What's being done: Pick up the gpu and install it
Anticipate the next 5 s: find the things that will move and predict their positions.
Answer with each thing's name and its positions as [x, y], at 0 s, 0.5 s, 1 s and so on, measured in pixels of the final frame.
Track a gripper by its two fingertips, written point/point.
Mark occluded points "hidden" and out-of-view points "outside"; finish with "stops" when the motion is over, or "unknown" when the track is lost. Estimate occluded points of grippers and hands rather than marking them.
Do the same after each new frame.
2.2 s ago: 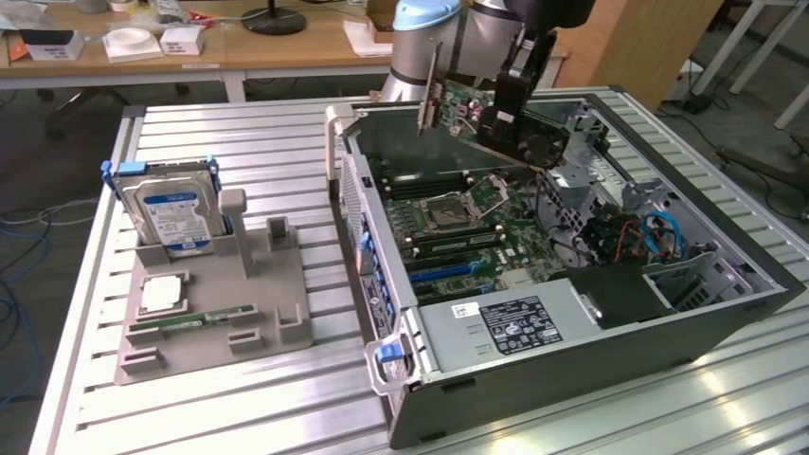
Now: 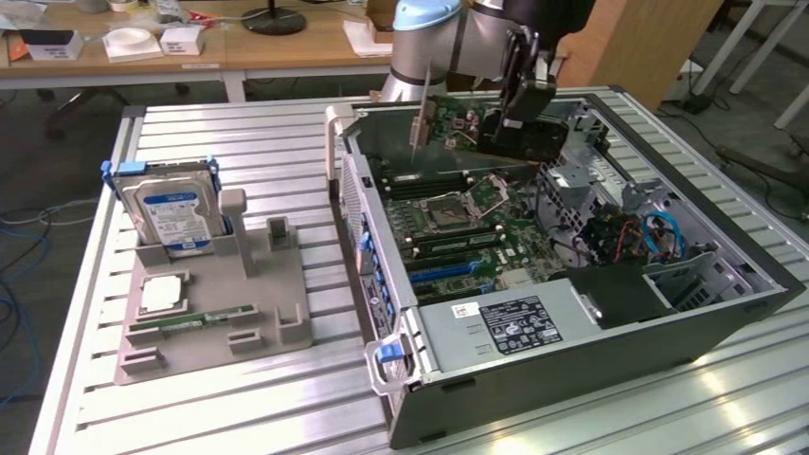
graphics card: [489, 129] [488, 131] [487, 134] [487, 136] [487, 139] [485, 145] [483, 150] [482, 154] [480, 158] [478, 162] [476, 167]
black robot gripper: [509, 135]/[508, 126] [511, 135]/[509, 127] [513, 135]/[509, 127] [514, 135]/[509, 128] [513, 135]/[508, 128] [512, 138]/[507, 131] [510, 142]/[505, 135] [507, 147]/[503, 139] [506, 150]/[502, 143] [503, 156]/[499, 148] [500, 161]/[497, 154]

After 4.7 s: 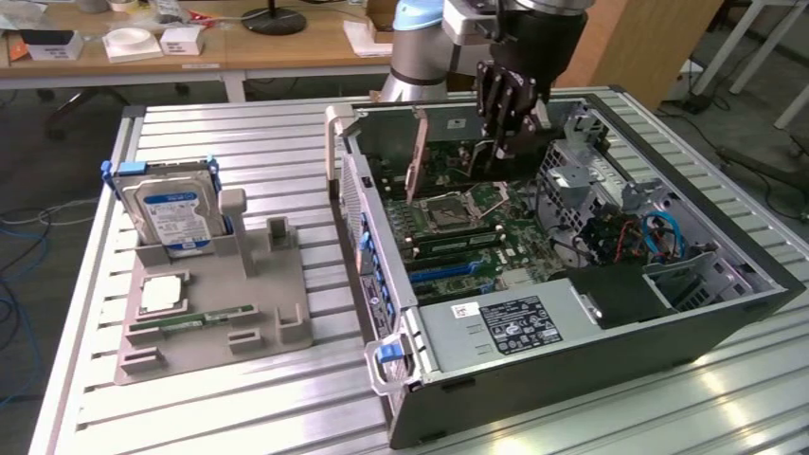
graphics card: [477, 164] [475, 169] [473, 174] [472, 179] [470, 184] [468, 190] [467, 196] [466, 201] [464, 207] [461, 214] [460, 219]
black robot gripper: [502, 158]/[498, 150] [499, 164]/[496, 156] [497, 169]/[493, 161] [494, 174]/[491, 166] [491, 179]/[489, 172] [489, 186]/[486, 178] [487, 192]/[484, 185] [485, 198]/[482, 191] [483, 205]/[480, 197] [480, 211]/[478, 203] [478, 218]/[475, 211]

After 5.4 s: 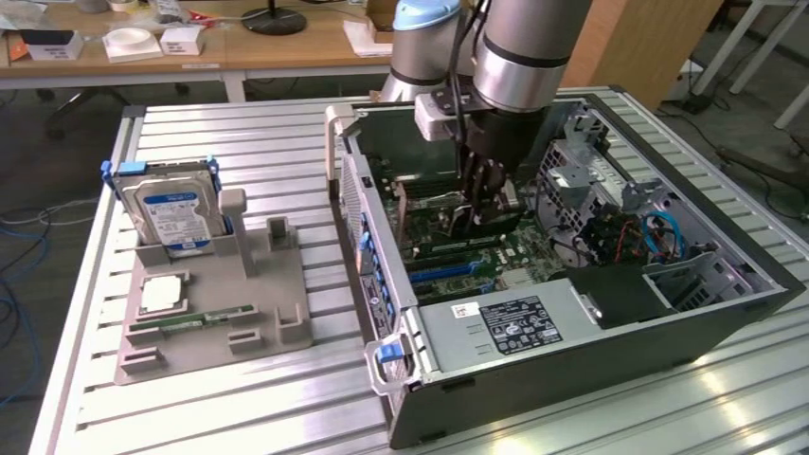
graphics card: [459, 224] [457, 229] [455, 234] [454, 238] [453, 241] [452, 245] [450, 247] [449, 249] stops
black robot gripper: [475, 224]/[473, 216] [473, 229]/[470, 222] [471, 234]/[468, 227] [469, 239]/[466, 231] [468, 243]/[465, 235] [467, 246]/[464, 238] [465, 248]/[463, 240] [463, 250]/[462, 242] stops

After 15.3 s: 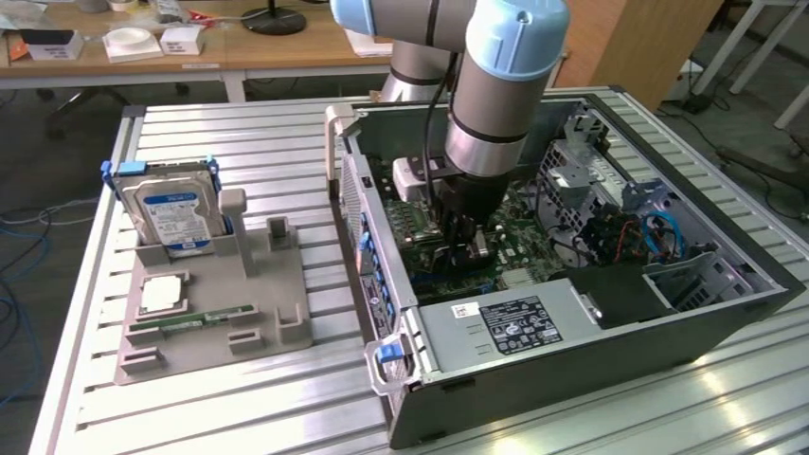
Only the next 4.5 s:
black robot gripper: [455, 264]/[454, 257] [455, 264]/[454, 257] [455, 264]/[454, 257] [456, 265]/[453, 255] [457, 265]/[453, 251] [458, 255]/[454, 241] [459, 247]/[456, 233] [460, 239]/[456, 225] stops

